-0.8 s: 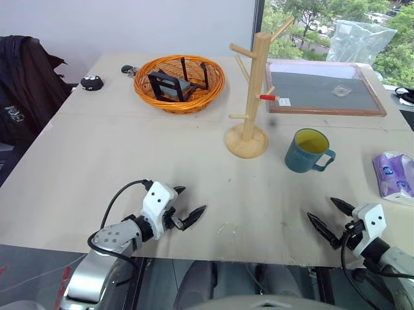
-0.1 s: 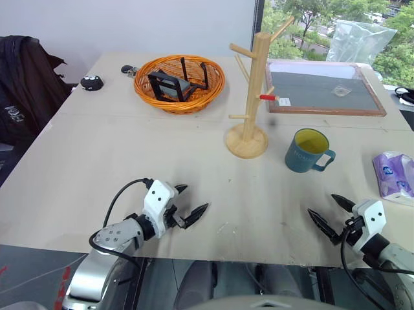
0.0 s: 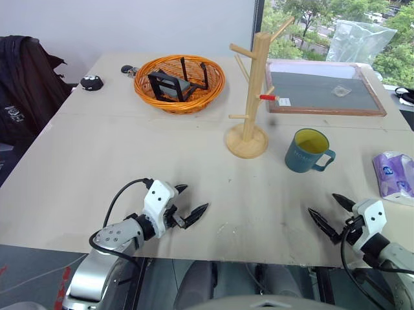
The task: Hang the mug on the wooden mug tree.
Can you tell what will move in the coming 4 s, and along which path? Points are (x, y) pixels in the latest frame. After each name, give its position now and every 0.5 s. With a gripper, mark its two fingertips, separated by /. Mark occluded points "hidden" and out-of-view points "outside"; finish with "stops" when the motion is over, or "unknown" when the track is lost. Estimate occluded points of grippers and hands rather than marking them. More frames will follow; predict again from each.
teal mug with yellow interior: (309, 150) (309, 150) (316, 154) (316, 152) (303, 137) (283, 122) (268, 119) (256, 121) (259, 123)
left gripper: (188, 185)/(209, 203) (216, 168)/(235, 192) (219, 167)/(237, 193) (221, 164)/(239, 191) (216, 153)/(238, 176) (203, 142)/(230, 162) (200, 140)/(227, 162) (199, 138)/(226, 159) (192, 158)/(218, 175)
right gripper: (308, 208)/(332, 193) (318, 170)/(346, 167) (325, 163)/(339, 161) (326, 153)/(331, 151) (314, 130)/(316, 126) (291, 107)/(291, 101) (280, 100)/(280, 92) (280, 98)/(289, 77) (296, 152)/(315, 131)

